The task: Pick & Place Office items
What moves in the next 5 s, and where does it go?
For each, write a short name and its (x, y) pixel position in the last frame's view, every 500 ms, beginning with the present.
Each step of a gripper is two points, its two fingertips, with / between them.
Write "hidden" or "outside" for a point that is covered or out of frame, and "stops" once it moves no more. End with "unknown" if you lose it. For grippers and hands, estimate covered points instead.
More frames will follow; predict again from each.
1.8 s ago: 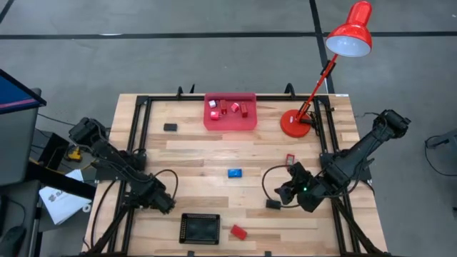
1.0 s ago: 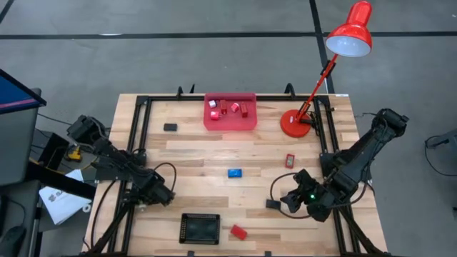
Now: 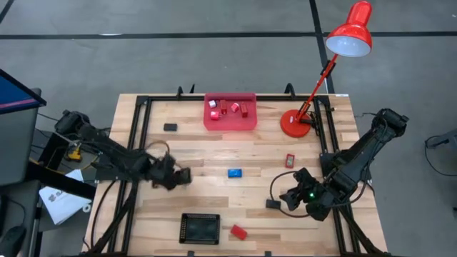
robot's left gripper: (181, 184)/(185, 183) (225, 134)/(227, 134) (229, 111)/(233, 111) (233, 113)/(237, 113) (231, 114)/(236, 114) (230, 106)/(238, 107) (197, 108)/(200, 118) (165, 123)/(175, 127) (168, 125)/(178, 121) (167, 133)/(170, 122) (170, 133)/(170, 123)
robot's right gripper: (280, 197)/(288, 191) (281, 193)/(289, 189) (279, 188)/(287, 186) (278, 186)/(287, 185) (278, 186)/(287, 185) (278, 186)/(287, 185) (277, 184)/(285, 183) stops

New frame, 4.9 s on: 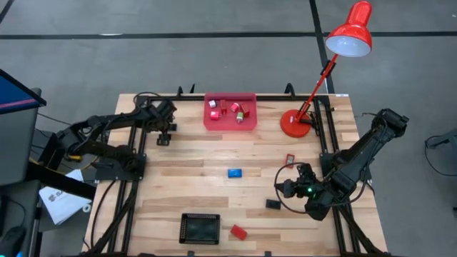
black eraser: (170, 127) (170, 127) (171, 126) (177, 122) (180, 121) (183, 121) stops
robot's left gripper: (171, 134)/(171, 123) (172, 132)/(172, 122) (172, 132)/(172, 126) (180, 123)/(181, 120) (185, 117)/(185, 117) (190, 116)/(191, 113) (186, 118)/(188, 115) (185, 118)/(187, 115) (183, 122)/(189, 111) (183, 127)/(191, 115) (180, 131)/(187, 119)
robot's right gripper: (275, 185)/(282, 184) (275, 185)/(282, 185) (275, 185)/(282, 185) (275, 185)/(282, 185) (275, 185)/(282, 185) (274, 187)/(282, 186) (275, 189)/(282, 189) (275, 190)/(281, 190) (275, 191)/(281, 191) stops

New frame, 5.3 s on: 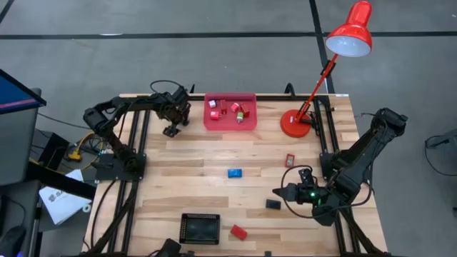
black eraser: (184, 121) (181, 122) (181, 121) (186, 141) (191, 161) (196, 186) (202, 217) (204, 223) (207, 225) stops
robot's left gripper: (180, 130)/(185, 120) (180, 128)/(184, 121) (182, 126)/(184, 123) (182, 117)/(183, 115) (198, 144)/(200, 142) (190, 205)/(192, 205) (205, 233)/(206, 233) (206, 231)/(207, 231) (204, 231)/(207, 232) (204, 229)/(209, 231) (222, 184)/(225, 190)
robot's right gripper: (273, 191)/(279, 192) (273, 191)/(279, 192) (273, 191)/(279, 192) (274, 190)/(279, 191) (275, 190)/(280, 190) (277, 196)/(282, 196) (279, 202)/(284, 202) stops

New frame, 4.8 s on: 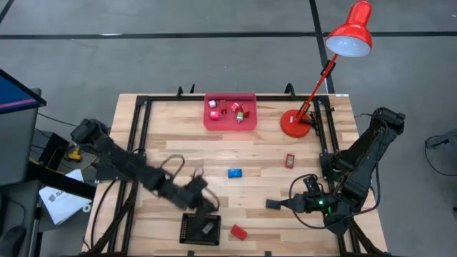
blue eraser: (235, 173) (235, 173) (235, 173) (235, 173) (235, 173) (237, 172) (235, 169) (217, 188) (198, 224) (202, 228) (203, 224)
robot's left gripper: (214, 208)/(218, 212) (232, 169)/(232, 180) (235, 165)/(235, 179) (233, 167)/(233, 180) (230, 169)/(231, 179) (231, 171)/(232, 177) (234, 164)/(235, 170) (213, 184)/(213, 190) (194, 224)/(194, 230) (196, 230)/(197, 236) (197, 224)/(198, 230)

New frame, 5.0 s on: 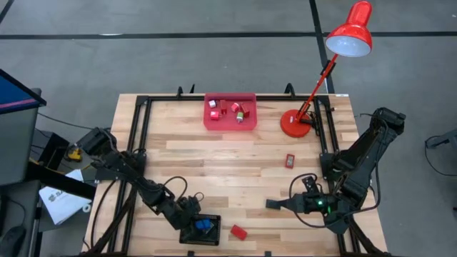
robot's left gripper: (197, 224)/(198, 230) (197, 226)/(199, 234) (211, 212)/(212, 221) (204, 145)/(208, 153) (190, 118)/(194, 125) (192, 125)/(195, 133) (193, 128)/(195, 136) stops
robot's right gripper: (278, 203)/(283, 203) (278, 203)/(283, 203) (277, 208)/(280, 204) (256, 193)/(260, 182) (236, 224)/(239, 209) (235, 230)/(245, 214) (240, 239)/(250, 224) (232, 241)/(243, 227) (232, 242)/(243, 228) (234, 241)/(245, 228) (238, 235)/(246, 226)

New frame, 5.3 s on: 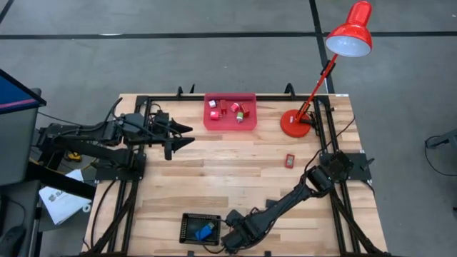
red eraser: hidden hidden (211, 219) (205, 220) (203, 222) (198, 224) stops
robot's left gripper: (193, 129)/(195, 138) (193, 129)/(195, 138) (187, 131)/(189, 140) (177, 132)/(179, 141) (177, 139)/(179, 147) (176, 140)/(176, 148) (179, 142)/(180, 150) (182, 143)/(184, 152) stops
robot's right gripper: (240, 231)/(244, 226) (231, 225)/(236, 219) (207, 224)/(212, 218) (203, 226)/(209, 221) (203, 223)/(210, 218) (206, 221)/(216, 214) (251, 210)/(262, 200) (272, 211)/(278, 200) (275, 209)/(279, 198) (277, 210)/(280, 198) (268, 213)/(270, 206)

